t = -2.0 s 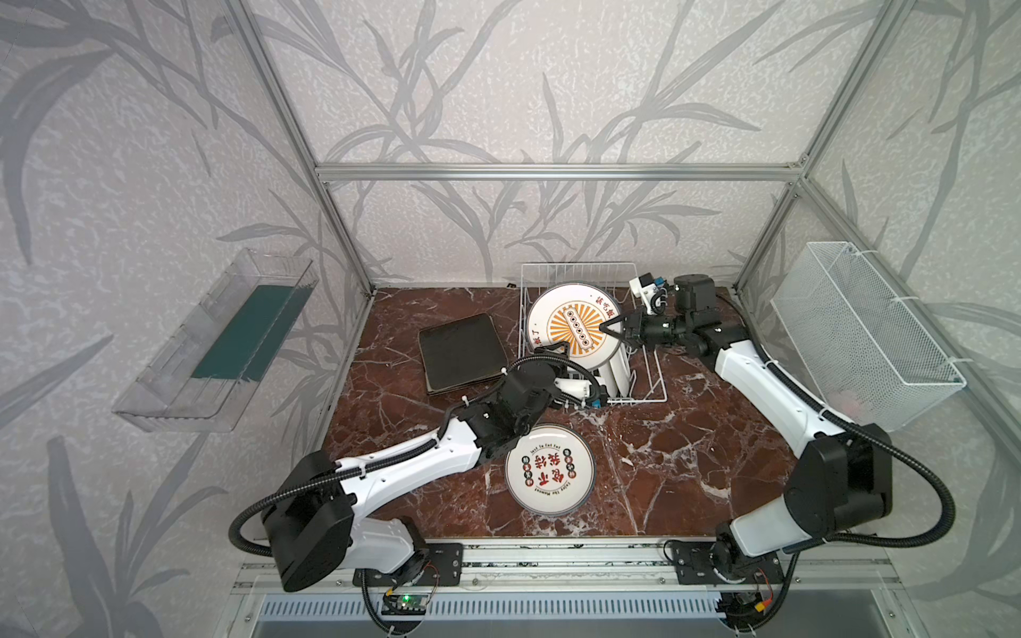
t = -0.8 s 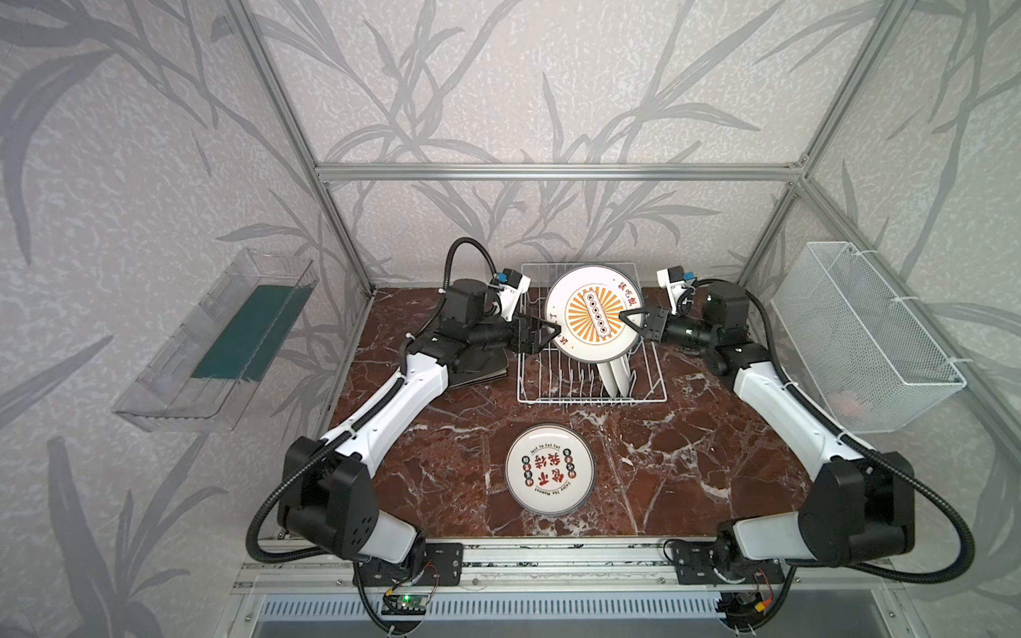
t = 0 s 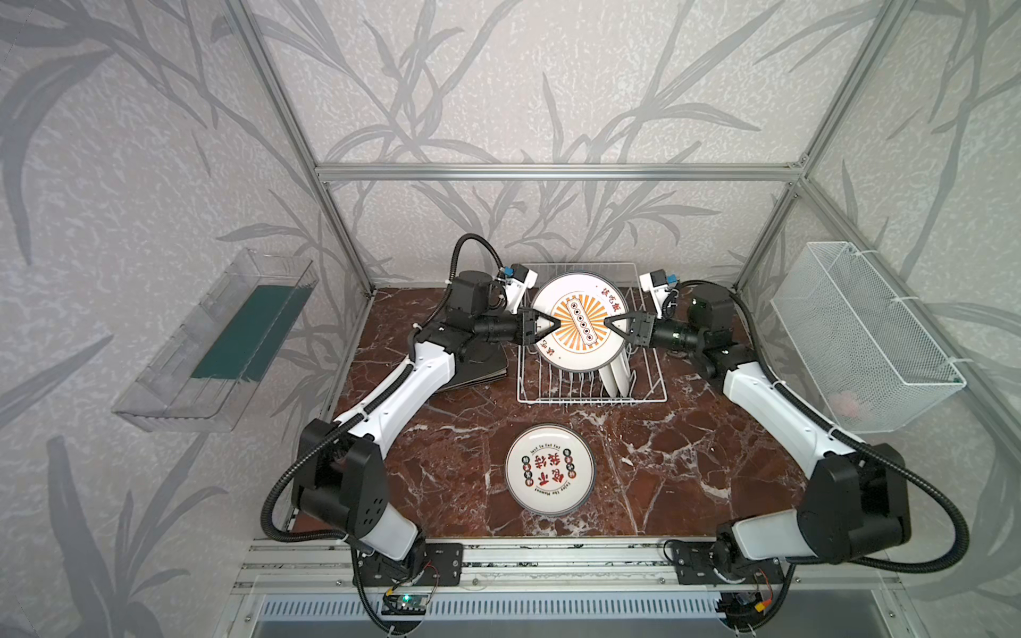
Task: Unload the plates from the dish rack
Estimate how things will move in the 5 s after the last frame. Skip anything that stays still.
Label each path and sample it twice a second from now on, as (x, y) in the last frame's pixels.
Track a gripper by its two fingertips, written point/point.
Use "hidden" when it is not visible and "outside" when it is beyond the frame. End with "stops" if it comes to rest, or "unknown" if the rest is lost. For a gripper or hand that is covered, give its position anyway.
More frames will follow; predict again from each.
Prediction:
white plate with orange sunburst: (579, 322) (579, 325) (577, 329) (568, 335) (547, 399) (536, 448) (544, 456) (549, 465) stops
robot's left gripper: (554, 323)/(561, 324) (555, 329)/(557, 329) (553, 330)/(555, 330) (541, 337)/(543, 337) (520, 400)/(522, 400) (512, 450)/(514, 449) (519, 459)/(521, 458) (525, 471)/(527, 470) (519, 473)/(531, 467) (516, 476)/(538, 466) (509, 475)/(541, 461)
robot's right gripper: (605, 321)/(606, 321) (604, 323)/(605, 323) (600, 326)/(608, 329) (607, 329)/(629, 322) (612, 359)/(634, 332) (604, 395)/(618, 357) (597, 410)/(609, 370) (598, 408)/(611, 368) (599, 406)/(613, 365) stops

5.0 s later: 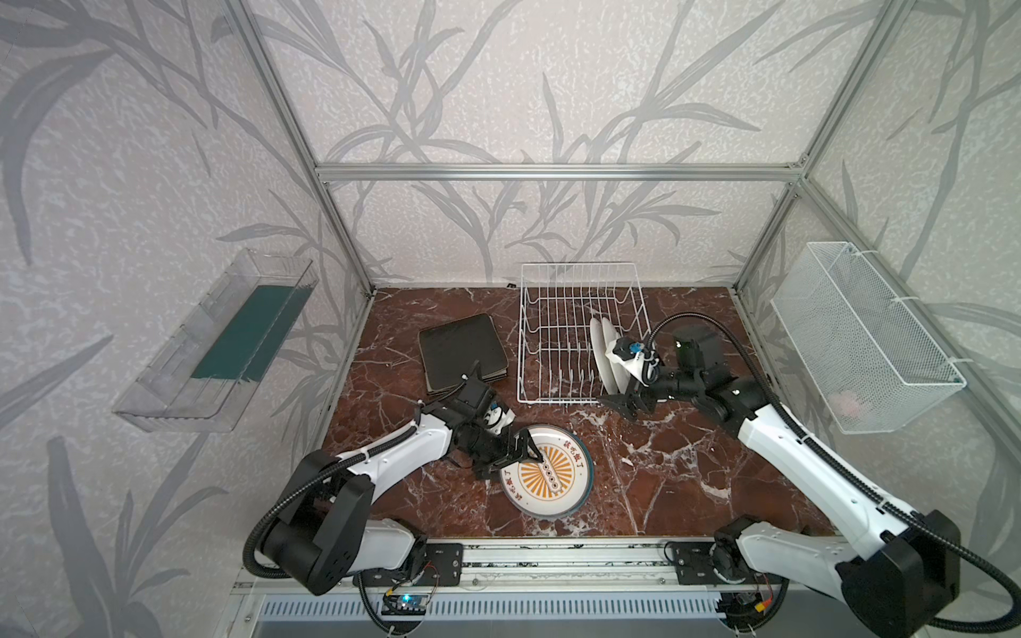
robot's left gripper: (509, 475)/(541, 461) (509, 475)/(544, 463) (504, 462)/(542, 454) (504, 467)/(544, 462) (500, 467)/(542, 466) (500, 441)/(541, 442) (525, 373)/(551, 370) (571, 343)/(589, 340) (591, 344)/(604, 342) (597, 349)/(604, 347) (606, 347)/(607, 347)
robot's right gripper: (597, 399)/(613, 359) (597, 397)/(614, 358) (597, 395)/(614, 356) (597, 390)/(617, 353) (598, 388)/(619, 351) (601, 380)/(626, 346) (611, 361)/(644, 338) (623, 345)/(659, 334) (630, 347)/(666, 338) stops

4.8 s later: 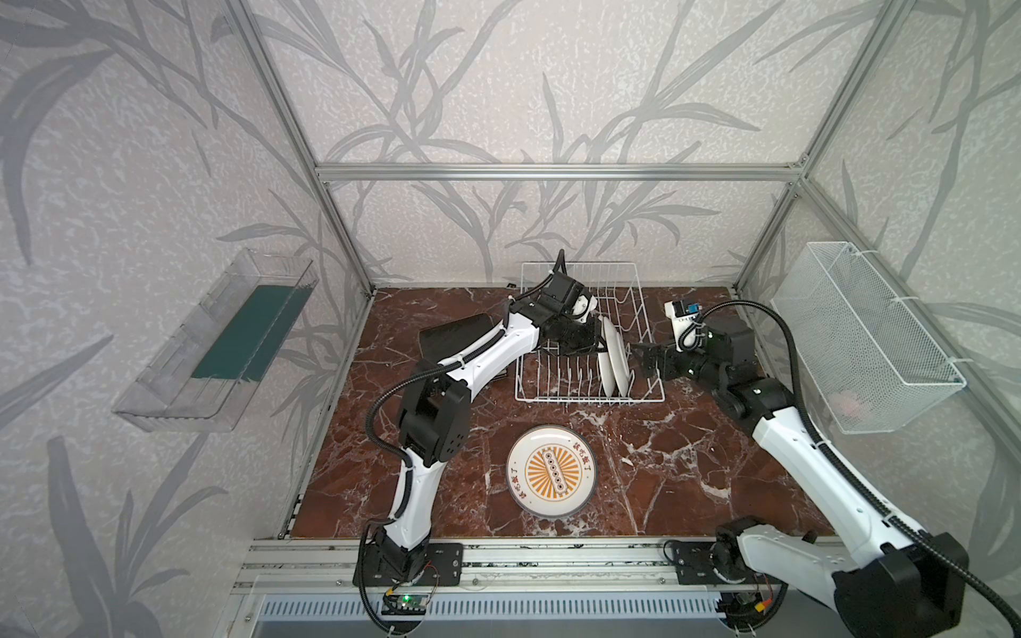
white plate with orange sunburst: (605, 357) (606, 356) (605, 348) (603, 341) (596, 334) (586, 323) (574, 307) (554, 298) (554, 310) (560, 320) (566, 321)
robot's left gripper: (604, 348)/(606, 348) (606, 346)/(608, 346) (606, 339)/(607, 338) (604, 332)/(605, 332) (596, 327)/(597, 326) (589, 318)/(591, 318) (581, 307)/(583, 307) (547, 309)/(549, 310) (545, 333)/(546, 334) (545, 350)/(546, 352) (555, 356)/(554, 357)
robot's right gripper: (632, 346)/(669, 337) (633, 346)/(670, 336) (634, 345)/(671, 336) (634, 345)/(671, 336) (634, 345)/(671, 336) (634, 345)/(670, 336) (631, 344)/(667, 336) (618, 326)/(649, 321) (607, 305)/(630, 306) (596, 305)/(614, 308) (587, 318)/(600, 322)

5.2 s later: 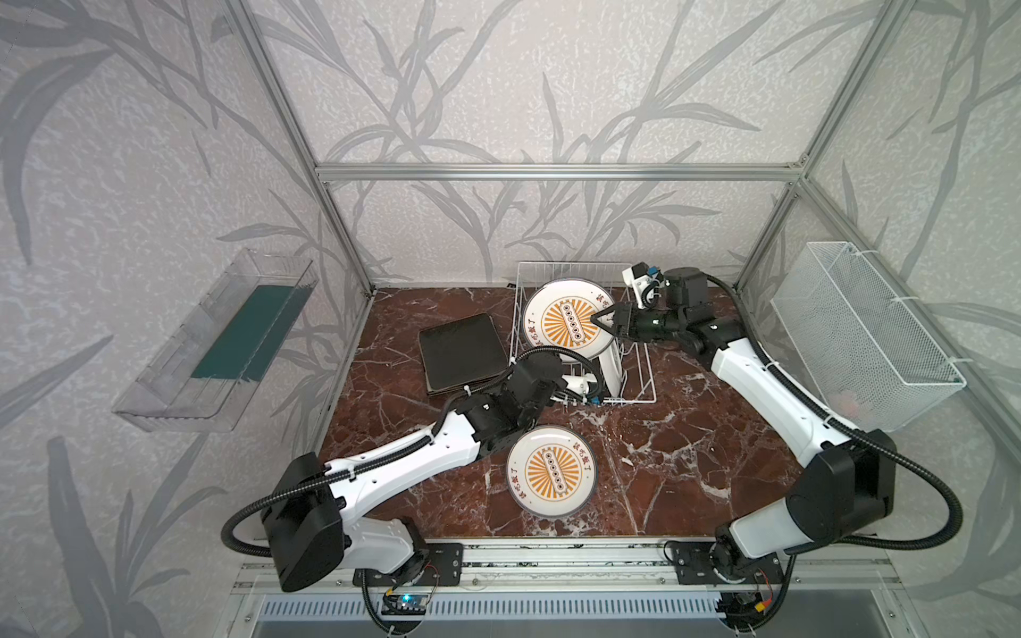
white plate with orange sunburst: (570, 321) (570, 317) (582, 314) (590, 317) (585, 322) (579, 331) (577, 334) (576, 337) (573, 343) (558, 366) (542, 413)
robot's left gripper: (555, 353)/(555, 355) (556, 352)/(555, 354) (519, 316)/(546, 353) (506, 312)/(541, 332) (536, 325)/(561, 339) (547, 328)/(562, 336) (549, 331)/(556, 335) (551, 334)/(552, 335) (549, 334)/(550, 335) (532, 356)/(534, 356) (517, 411)/(519, 411)
robot's right gripper: (590, 319)/(599, 322) (595, 317)/(597, 319) (609, 312)/(611, 313) (617, 315)/(619, 316) (613, 316)/(614, 316) (607, 322)/(608, 322) (603, 327)/(604, 326) (601, 327)/(602, 327) (597, 331)/(605, 326) (605, 350)/(625, 329) (603, 389)/(617, 350)

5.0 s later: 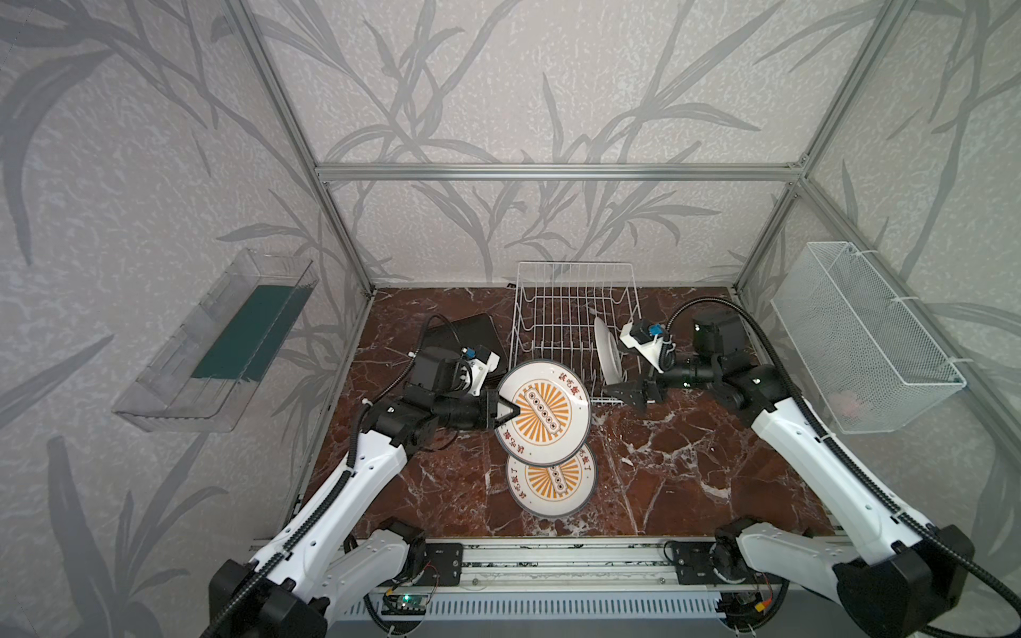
white plate with orange sunburst: (542, 413) (536, 450) (542, 459) (549, 465) (549, 467) (546, 464) (544, 467) (550, 469) stops
robot's left gripper: (517, 411)/(519, 411) (511, 449)/(514, 449) (518, 459)/(520, 458) (526, 464)/(529, 463) (524, 468)/(535, 463) (518, 459)/(541, 452) (513, 465)/(539, 458) (515, 470)/(543, 465) (511, 471)/(547, 466) (506, 471)/(543, 467) (508, 450)/(544, 449)

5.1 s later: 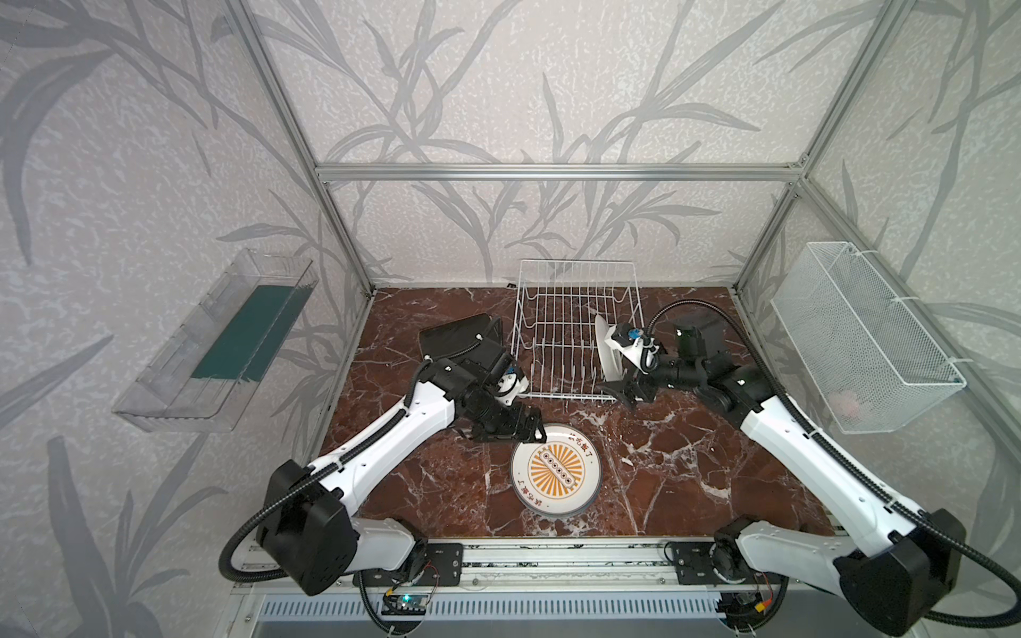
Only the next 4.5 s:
robot's left gripper: (508, 441)/(545, 441) (529, 369)/(564, 368) (568, 342)/(593, 340) (592, 348)/(612, 348) (596, 348)/(611, 347) (601, 347)/(610, 347) (603, 348)/(609, 347) (611, 346)/(613, 346) (614, 345)/(615, 345) (614, 339)/(616, 338)
robot's right gripper: (598, 385)/(617, 346) (634, 347)/(671, 326) (642, 343)/(681, 329) stops

